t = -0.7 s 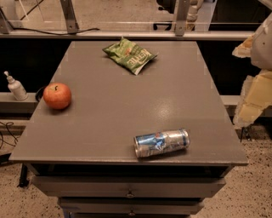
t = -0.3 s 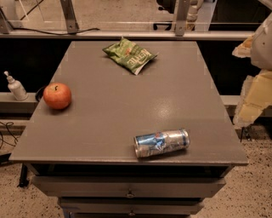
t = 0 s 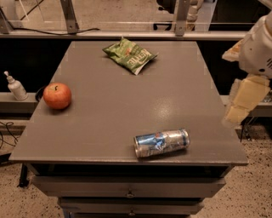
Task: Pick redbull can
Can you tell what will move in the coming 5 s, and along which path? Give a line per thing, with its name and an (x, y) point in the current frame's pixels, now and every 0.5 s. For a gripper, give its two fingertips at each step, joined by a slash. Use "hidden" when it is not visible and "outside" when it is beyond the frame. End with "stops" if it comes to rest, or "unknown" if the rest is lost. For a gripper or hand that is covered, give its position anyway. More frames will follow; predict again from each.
silver and blue Red Bull can: (162, 143) (162, 143) (162, 143) (162, 143) (162, 143) (154, 134) (152, 129) (153, 126) (155, 124) (157, 123) (158, 123)
robot gripper: (229, 125)/(224, 57) (204, 139)/(204, 77) (191, 154)/(194, 95) (183, 165)/(187, 113) (177, 159)/(183, 120) (178, 148)/(180, 133) (179, 142)/(179, 137) (180, 139)/(180, 135) (183, 137)/(182, 133) (185, 136)/(185, 132) (186, 149)/(189, 123)

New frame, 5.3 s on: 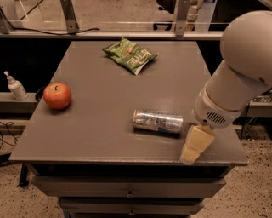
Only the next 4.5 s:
silver and blue Red Bull can: (158, 122) (158, 122) (158, 121) (158, 122) (158, 122) (159, 120) (160, 119) (159, 109) (150, 93) (139, 80)
robot gripper: (186, 162)/(193, 112) (170, 156)/(177, 106) (153, 151)/(162, 100) (141, 147)/(151, 96) (144, 140)/(153, 102) (150, 134)/(157, 110) (152, 131)/(158, 115) (150, 121)/(156, 105) (141, 106)/(147, 89) (129, 92)/(136, 75)

